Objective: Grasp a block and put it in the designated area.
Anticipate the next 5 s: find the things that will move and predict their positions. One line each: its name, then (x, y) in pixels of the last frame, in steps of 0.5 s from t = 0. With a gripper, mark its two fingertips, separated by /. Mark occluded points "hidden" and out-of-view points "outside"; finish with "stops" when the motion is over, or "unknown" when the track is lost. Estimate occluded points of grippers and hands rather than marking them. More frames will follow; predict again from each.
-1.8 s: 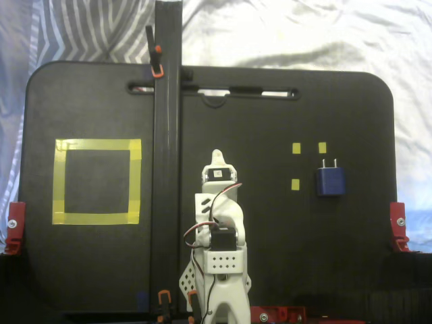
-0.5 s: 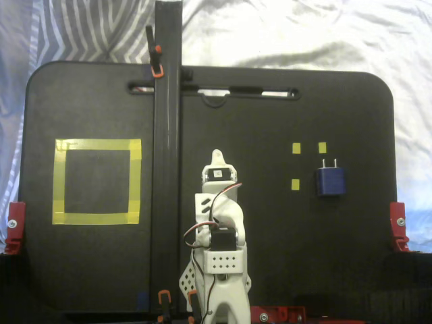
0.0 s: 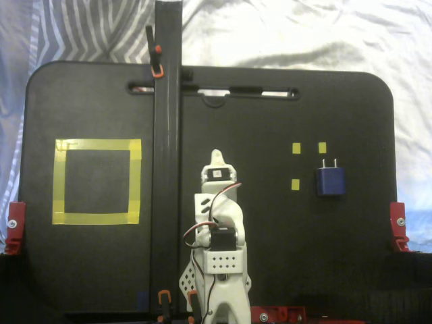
white robot gripper: (216, 150)/(216, 153) (222, 142)/(222, 145) (236, 122)/(237, 125) (264, 133)/(267, 136) (294, 151)/(298, 154) (324, 169)/(329, 172) (342, 181)/(349, 184) (320, 179)/(348, 184) (314, 179)/(347, 184) stops

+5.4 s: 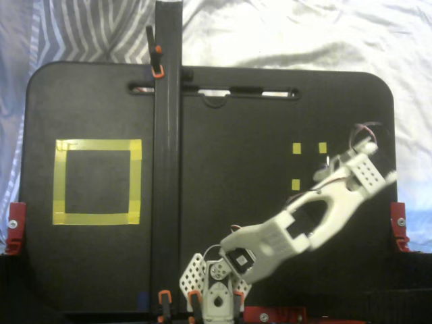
blue plug charger: (333, 179) (328, 168) (288, 134) (228, 119) (174, 129) (137, 152) (112, 169) (106, 176) (105, 180) stops
white robot gripper: (315, 177)/(346, 182) (309, 167)/(342, 169) (265, 134)/(302, 134) (203, 120)/(242, 118) (152, 135)/(188, 125) (118, 157)/(150, 149) (96, 173)/(125, 166) (91, 179)/(120, 173) (90, 182)/(119, 176) (86, 182)/(118, 176) (80, 186)/(117, 176)

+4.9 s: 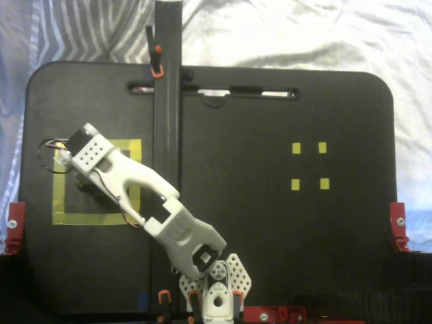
white robot gripper: (78, 184)/(117, 175) (85, 195)/(115, 179) (80, 182)/(114, 172) (101, 159)/(124, 151) (122, 136)/(133, 130) (167, 98)/(172, 97) (200, 92)/(202, 94) (213, 105)/(215, 109) (217, 120)/(217, 124) (219, 131)/(219, 134) (219, 137)/(219, 141)

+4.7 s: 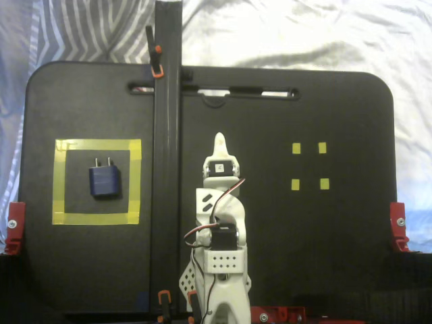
white robot gripper: (220, 133)/(220, 136) (219, 140)/(219, 144) (217, 147)/(217, 151) stops

